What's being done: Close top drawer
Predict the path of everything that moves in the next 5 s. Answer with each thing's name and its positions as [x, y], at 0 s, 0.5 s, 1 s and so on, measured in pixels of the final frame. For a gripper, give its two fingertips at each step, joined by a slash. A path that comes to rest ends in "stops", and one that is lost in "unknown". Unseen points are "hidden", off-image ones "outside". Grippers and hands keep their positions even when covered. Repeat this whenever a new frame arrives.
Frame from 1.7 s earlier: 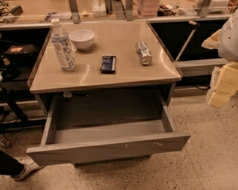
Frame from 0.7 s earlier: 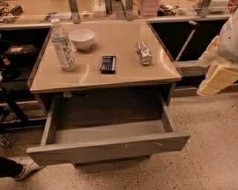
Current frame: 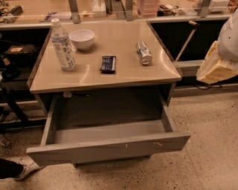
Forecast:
robot gripper with yellow fingers: [197, 75]/[197, 79] [197, 75]/[197, 79] [196, 86]/[197, 90] [194, 105]/[194, 109] [190, 120]/[190, 124] [186, 131]/[186, 135] [183, 147]/[184, 151] [180, 160]/[180, 164] [175, 163]/[175, 167] [170, 166]/[170, 170] [164, 162]/[164, 166]

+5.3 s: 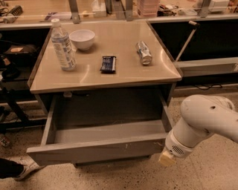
gray wooden top drawer: [108, 123] [108, 123] [108, 121] [108, 121] [108, 121] [108, 114] [107, 112] stops
robot gripper with yellow fingers: [160, 157]/[159, 161] [157, 152]/[156, 156] [156, 149]/[155, 153] [156, 147]/[155, 156] [158, 139]/[153, 163] [161, 131]/[152, 171] [162, 129]/[152, 172] [159, 139]/[153, 162] [156, 148]/[155, 153] [154, 145]/[154, 148] [154, 137]/[154, 140]

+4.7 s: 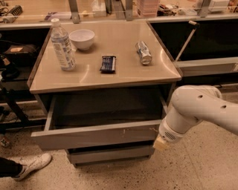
gray wooden top drawer: [107, 112] [107, 112] [107, 109] [107, 108] [107, 108] [107, 102] [107, 102] [107, 102] [107, 102] [107, 102] [107, 100]
robot gripper with yellow fingers: [154, 143]/[154, 147] [154, 133]/[154, 137] [154, 129]/[153, 133] [154, 127]/[153, 133] [155, 125]/[152, 137] [158, 115]/[149, 148] [157, 118]/[150, 144] [154, 121]/[151, 137] [151, 119]/[149, 130] [148, 117]/[147, 122] [146, 114]/[145, 118]

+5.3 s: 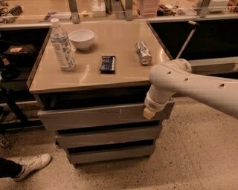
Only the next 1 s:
robot gripper with yellow fingers: [145, 112]/[144, 116] [146, 112]/[144, 118] [147, 109]/[143, 124]

